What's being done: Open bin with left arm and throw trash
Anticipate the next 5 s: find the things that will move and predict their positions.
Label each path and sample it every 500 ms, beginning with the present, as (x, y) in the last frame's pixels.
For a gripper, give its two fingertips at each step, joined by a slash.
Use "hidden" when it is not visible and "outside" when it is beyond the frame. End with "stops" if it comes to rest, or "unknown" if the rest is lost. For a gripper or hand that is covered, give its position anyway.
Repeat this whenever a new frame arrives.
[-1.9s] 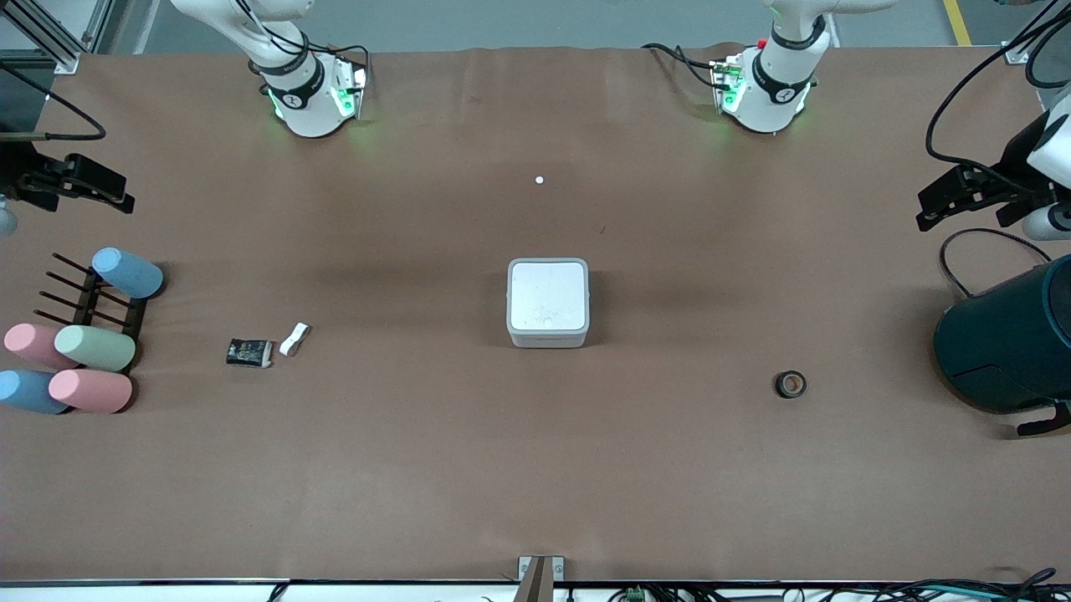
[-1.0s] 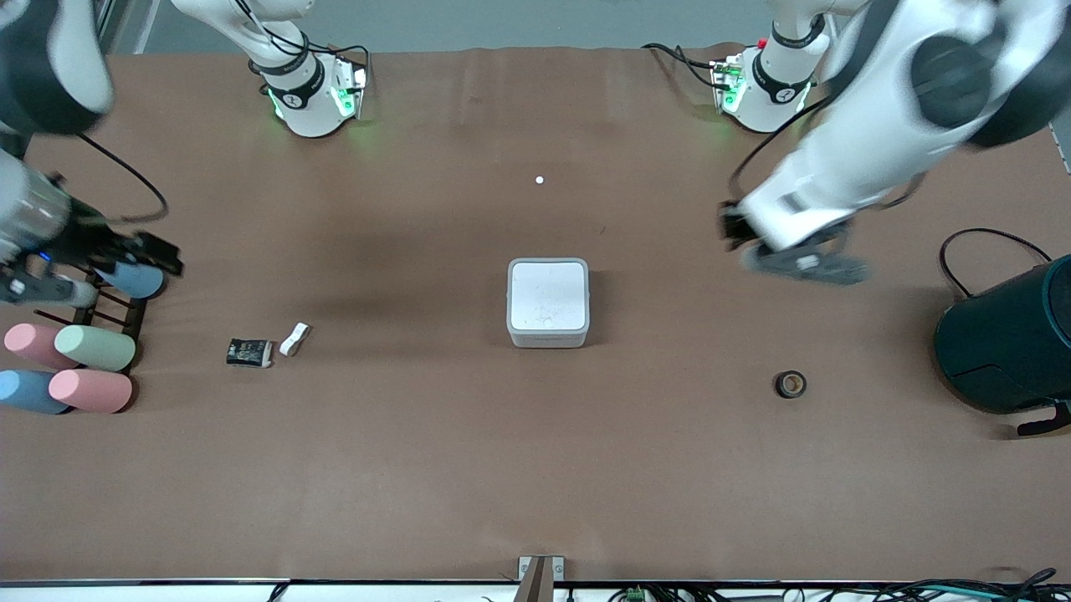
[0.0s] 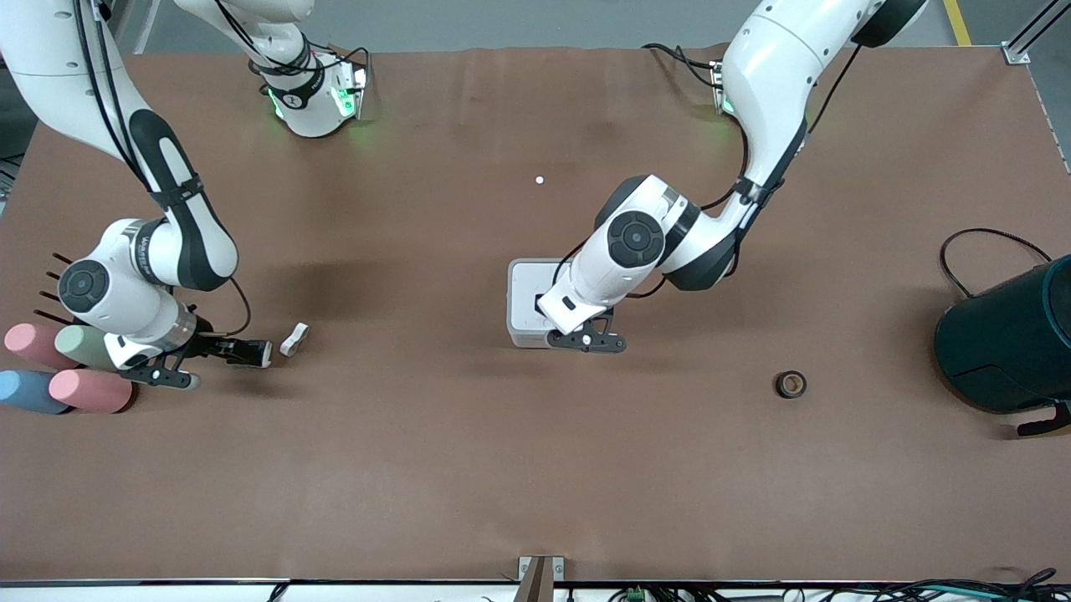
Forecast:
white bin lid: (547, 294) (547, 273) (547, 256) stops
small black packet: (249, 353) (249, 353) (249, 353) (249, 353) (273, 341) (363, 314) (453, 293) (538, 287) (557, 275) (551, 284) (546, 283)
black tape ring: (790, 385) (790, 385) (790, 385) hidden hidden hidden (773, 381) (735, 376) (707, 367) (664, 350) hidden
robot's left gripper: (557, 321)/(558, 321) (576, 325)/(576, 325) (714, 366)/(727, 370) (770, 386)/(811, 404) (764, 378)/(806, 397) (777, 379)/(810, 394) (766, 383)/(790, 393) (724, 375)/(749, 381) (696, 367)/(720, 371) (659, 352)/(683, 355) (614, 332)/(638, 334)
robot's right gripper: (206, 353)/(247, 360) (230, 350)/(271, 356) (220, 350)/(263, 355) (237, 352)/(270, 356) (231, 344)/(254, 347) (317, 312)/(342, 320) (440, 282)/(464, 294) (523, 285)/(544, 295) (541, 276)/(562, 283) (523, 282)/(560, 295) (503, 283)/(547, 301)

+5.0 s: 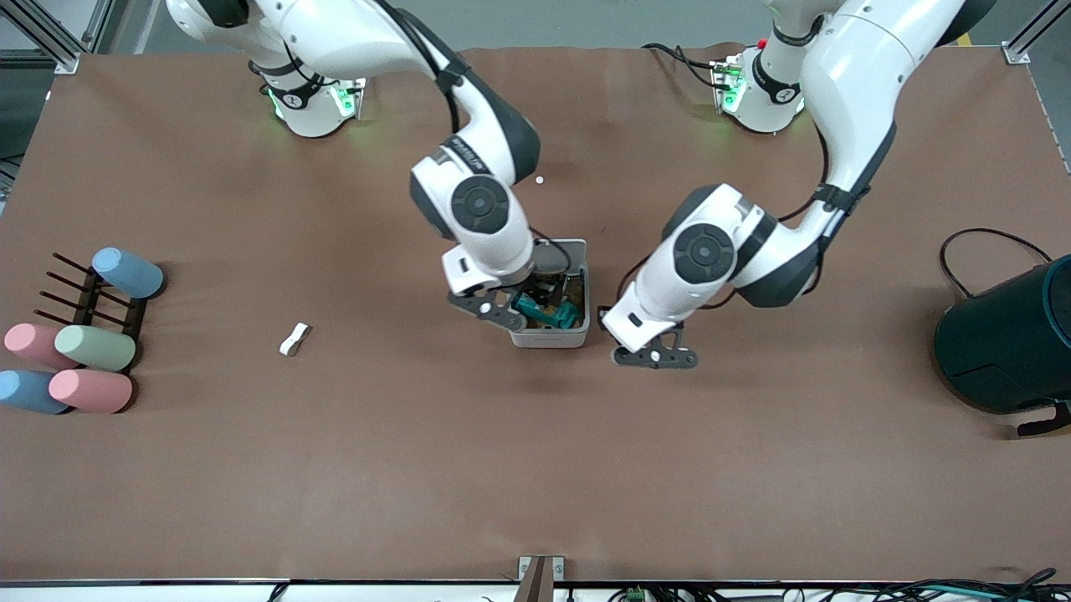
small white wrapper: (295, 338) (295, 338) (295, 338) (294, 339) (292, 341) (312, 340) (381, 332) (453, 322) (520, 306) (536, 295) (537, 292)
robot's left gripper: (613, 332)/(638, 333) (580, 312)/(604, 312) (553, 298)/(577, 298) (554, 310)/(602, 309) (702, 354)/(757, 344) (817, 309)/(880, 306) (910, 230)/(981, 225) (909, 212)/(981, 209) (924, 219)/(996, 215) stops
robot's right gripper: (503, 283)/(546, 301) (366, 310)/(410, 329) (287, 321)/(329, 335) (264, 333)/(305, 344) (280, 332)/(305, 339) (290, 343)/(299, 346) (356, 334)/(364, 339) (463, 316)/(470, 322) (525, 297)/(533, 303) (540, 280)/(551, 287) (520, 271)/(553, 292)

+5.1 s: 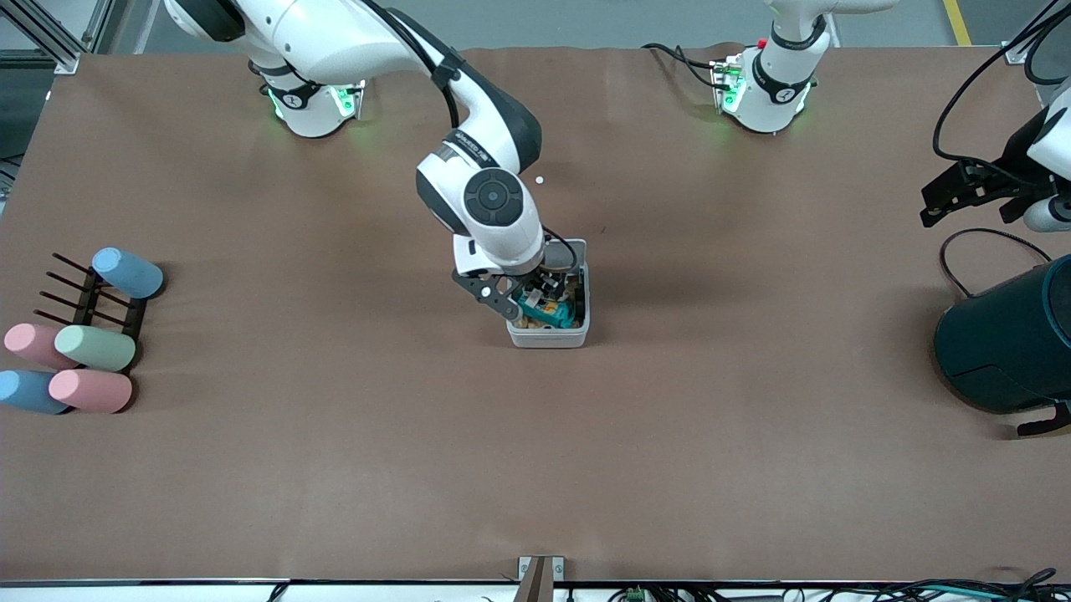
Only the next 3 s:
robot's right gripper: (515, 269)/(548, 292) (429, 270)/(469, 304) (236, 264)/(289, 285) (109, 202)/(173, 197) (100, 184)/(170, 175) (93, 194)/(165, 185) (74, 197)/(146, 191)

